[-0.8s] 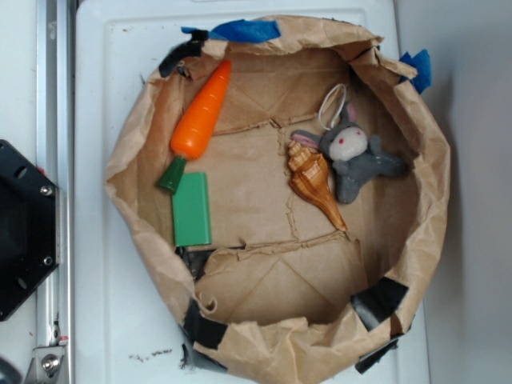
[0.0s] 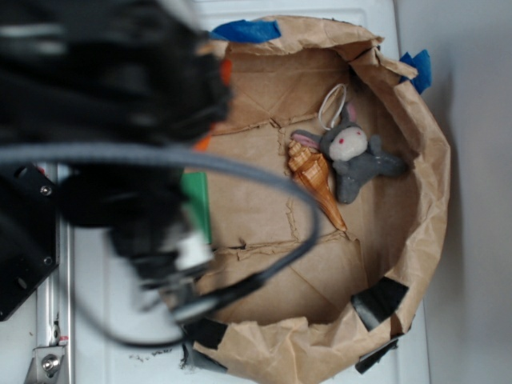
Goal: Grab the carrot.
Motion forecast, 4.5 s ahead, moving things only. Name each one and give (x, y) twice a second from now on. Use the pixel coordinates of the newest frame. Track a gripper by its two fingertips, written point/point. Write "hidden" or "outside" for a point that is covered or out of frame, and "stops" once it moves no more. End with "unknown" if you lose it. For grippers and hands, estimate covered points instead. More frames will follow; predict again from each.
orange toy carrot: (197, 125) (197, 125) (197, 125) (197, 125) (197, 125) (197, 125) (203, 132) (211, 141) (216, 144) (219, 146)
black robot gripper: (120, 164)/(168, 244) (195, 164)/(247, 234) (235, 164)/(286, 225) (221, 159)/(262, 212) (199, 135)/(239, 188) (187, 112)/(226, 165) (193, 112)/(232, 160) (204, 116)/(243, 160) (206, 120)/(244, 161) (212, 127)/(239, 156)

